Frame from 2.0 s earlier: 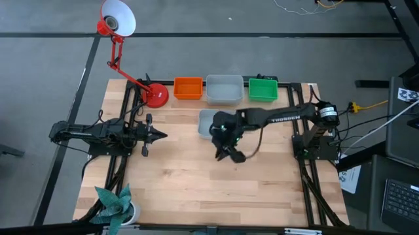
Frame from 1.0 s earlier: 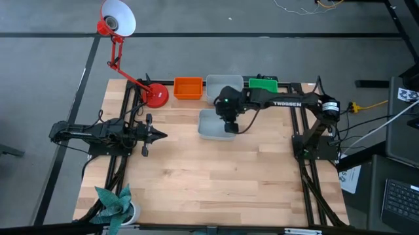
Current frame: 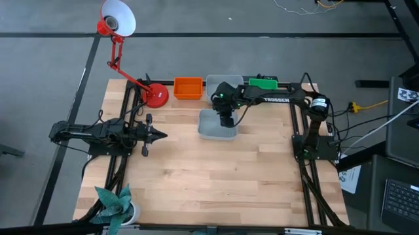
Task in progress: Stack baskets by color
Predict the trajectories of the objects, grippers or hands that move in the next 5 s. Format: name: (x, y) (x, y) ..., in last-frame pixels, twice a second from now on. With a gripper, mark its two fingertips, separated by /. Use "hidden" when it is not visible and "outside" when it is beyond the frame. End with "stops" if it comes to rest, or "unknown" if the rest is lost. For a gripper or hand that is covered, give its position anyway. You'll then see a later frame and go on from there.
gray plastic basket: (217, 124) (218, 124) (219, 125) (218, 120) (215, 104) (221, 88) (224, 85) stops
robot's right gripper: (217, 114)/(217, 110) (219, 113)/(219, 109) (224, 117)/(224, 114) (223, 116)/(223, 116) (220, 90)/(220, 90) (229, 79)/(229, 79) (230, 75)/(230, 75) (232, 73)/(232, 73) (232, 74)/(232, 74) (233, 76)/(233, 75) (231, 77)/(231, 76)

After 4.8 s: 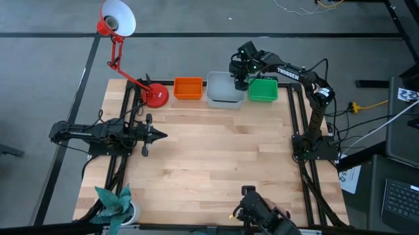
robot's right gripper: (231, 77)/(231, 75) (231, 79)/(231, 74) (229, 75)/(229, 74) (230, 74)/(230, 74) (229, 77)/(229, 77) (228, 78)/(229, 73) (222, 105)/(222, 101) (222, 111)/(222, 107) (222, 112)/(222, 108) (223, 129)/(224, 124) (243, 143)/(243, 138)

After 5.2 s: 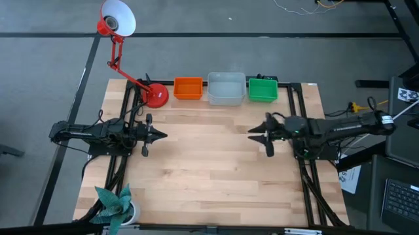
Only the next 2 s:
robot's right gripper: (247, 138)/(247, 133) (257, 138)/(257, 133) (261, 139)/(261, 134) stops

